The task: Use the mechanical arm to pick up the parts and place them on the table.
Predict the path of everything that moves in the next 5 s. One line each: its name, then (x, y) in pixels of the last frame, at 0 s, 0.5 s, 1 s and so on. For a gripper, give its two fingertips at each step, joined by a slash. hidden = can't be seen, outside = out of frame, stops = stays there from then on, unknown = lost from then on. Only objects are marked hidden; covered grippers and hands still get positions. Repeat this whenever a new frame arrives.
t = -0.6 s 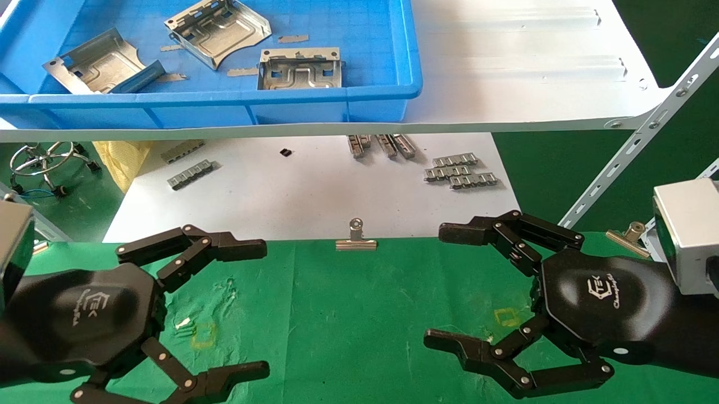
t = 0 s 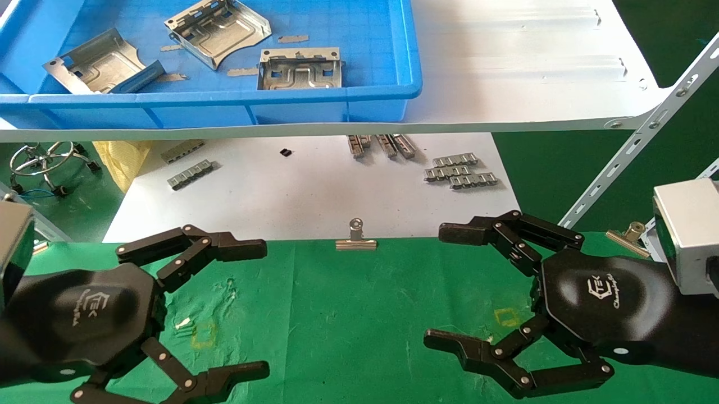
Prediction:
left gripper: (265, 248)/(268, 369) (265, 248)/(268, 369) (265, 248)/(268, 369) (265, 248)/(268, 369) (265, 248)/(268, 369) (265, 248)/(268, 369) (267, 246)/(270, 368) (265, 147)/(262, 226) (252, 14)/(241, 24) (234, 10)/(232, 26) (215, 8)/(217, 22)
right gripper: (439, 232)/(425, 338) (439, 232)/(425, 338) (439, 232)/(425, 338) (437, 233)/(422, 336) (426, 244)/(413, 318) (420, 260)/(413, 297) (415, 273)/(412, 281) stops

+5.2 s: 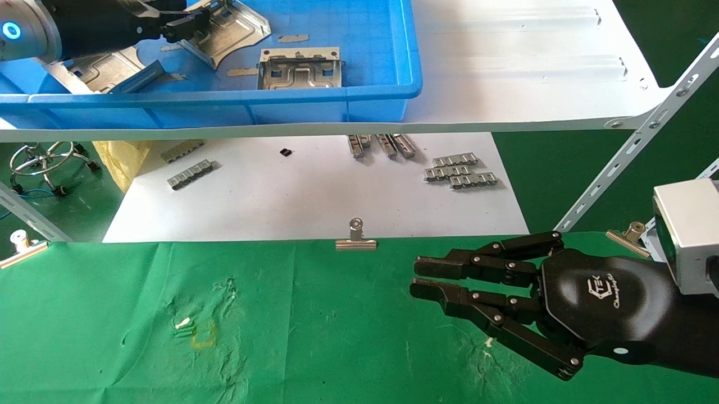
stamped metal bracket: (219, 30) (242, 114) (265, 198) (274, 272) (231, 310) (207, 328) stops
left gripper: (209, 11)/(209, 21) (243, 78)/(250, 95) (278, 144)/(291, 169) (296, 208)/(313, 237) (249, 260)/(263, 281) (218, 285)/(223, 303) (209, 271)/(215, 308) (204, 262)/(215, 317) (212, 251)/(225, 316) (229, 240)/(243, 317) (247, 248)/(254, 347)
right gripper: (415, 265)/(410, 287) (423, 253)/(415, 305) (432, 242)/(420, 323) (439, 232)/(425, 338) stops

